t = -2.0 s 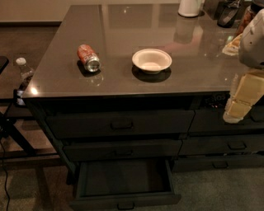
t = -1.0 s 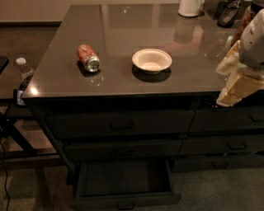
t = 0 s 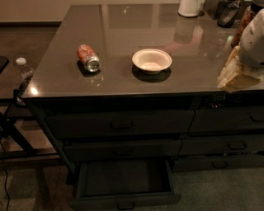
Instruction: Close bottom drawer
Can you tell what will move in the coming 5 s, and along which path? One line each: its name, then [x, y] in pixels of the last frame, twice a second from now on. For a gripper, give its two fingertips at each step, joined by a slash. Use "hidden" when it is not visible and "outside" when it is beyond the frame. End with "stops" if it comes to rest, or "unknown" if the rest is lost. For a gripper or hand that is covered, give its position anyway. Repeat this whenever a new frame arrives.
robot gripper with tan fingers: [221, 88]/[219, 84] [216, 97]/[214, 93] [207, 116]/[205, 112] [196, 139]/[194, 136] [187, 160]/[185, 157] [179, 176]/[177, 173] [174, 185]/[172, 182] [165, 200]/[163, 197] [160, 207]/[159, 205] [158, 209]/[157, 208] [156, 209]/[155, 209]

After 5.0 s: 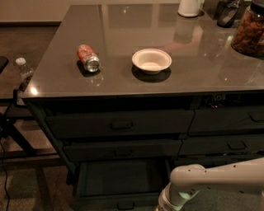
robot gripper with tan fingers: [156, 209]/[155, 209] [155, 209]/[154, 209] [154, 209]/[154, 209] [153, 209]/[153, 209] [152, 209]/[152, 209] [150, 209]/[150, 207] [150, 204]/[150, 202] [149, 205]/[149, 202] [151, 208]/[151, 206] [152, 209]/[152, 208] [151, 207]/[151, 204]

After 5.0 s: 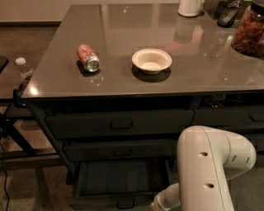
dark gray drawer with black handle: [125, 184] [125, 178] [125, 175] [125, 175] [125, 175] [125, 174] [125, 171] stops
robot gripper with tan fingers: [151, 207]/[151, 204] [149, 202]/[149, 199] [148, 201]/[148, 197] [148, 201]/[148, 197] [146, 203]/[150, 194] [143, 207]/[154, 189] [140, 209]/[162, 182] [143, 207]/[155, 187] [146, 202]/[151, 192] [148, 196]/[149, 193] [148, 192]/[148, 189]

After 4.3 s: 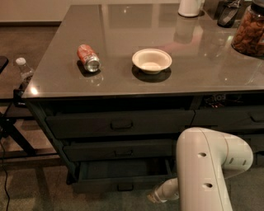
dark gray drawer with black handle: [125, 171] [124, 170] [124, 168] [124, 167] [124, 167] [124, 164] [124, 160] stops
robot gripper with tan fingers: [148, 198]/[149, 195] [148, 193]/[149, 190] [147, 189]/[148, 186] [147, 185]/[148, 183] [146, 187]/[149, 181] [143, 193]/[154, 176] [141, 198]/[159, 172] [143, 192]/[153, 176] [146, 184]/[150, 176] [148, 176]/[148, 173] [147, 175]/[148, 172]

